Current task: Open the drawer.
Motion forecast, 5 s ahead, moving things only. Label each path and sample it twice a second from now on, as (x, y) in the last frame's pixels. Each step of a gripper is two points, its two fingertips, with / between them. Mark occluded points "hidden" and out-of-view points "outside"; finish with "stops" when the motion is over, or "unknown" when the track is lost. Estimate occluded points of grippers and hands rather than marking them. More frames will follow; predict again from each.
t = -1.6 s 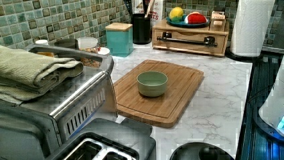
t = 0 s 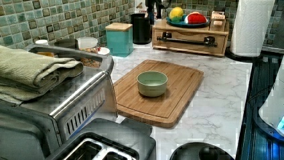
wooden drawer with black handle: (190, 36) (190, 36) (190, 36) (190, 36) (190, 36) (190, 36) (190, 36) (190, 38) (188, 41) (186, 45) (184, 48)
black robot gripper: (152, 25)/(159, 19) (167, 29)/(173, 22) (177, 35)/(182, 27) (179, 41)/(184, 33) (178, 47)/(183, 38) (175, 51)/(180, 42) (176, 54)/(181, 45) (172, 56)/(177, 47) (166, 60)/(173, 51) (161, 66)/(168, 56) (157, 70)/(165, 60)

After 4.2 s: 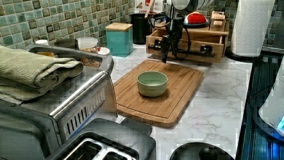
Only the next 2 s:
wooden drawer with black handle: (187, 42) (185, 46) (184, 48) stops
black robot gripper: (164, 63)/(170, 53) (159, 67)/(167, 57) (156, 70)/(166, 60) (155, 69)/(168, 61) (155, 69)/(168, 62)

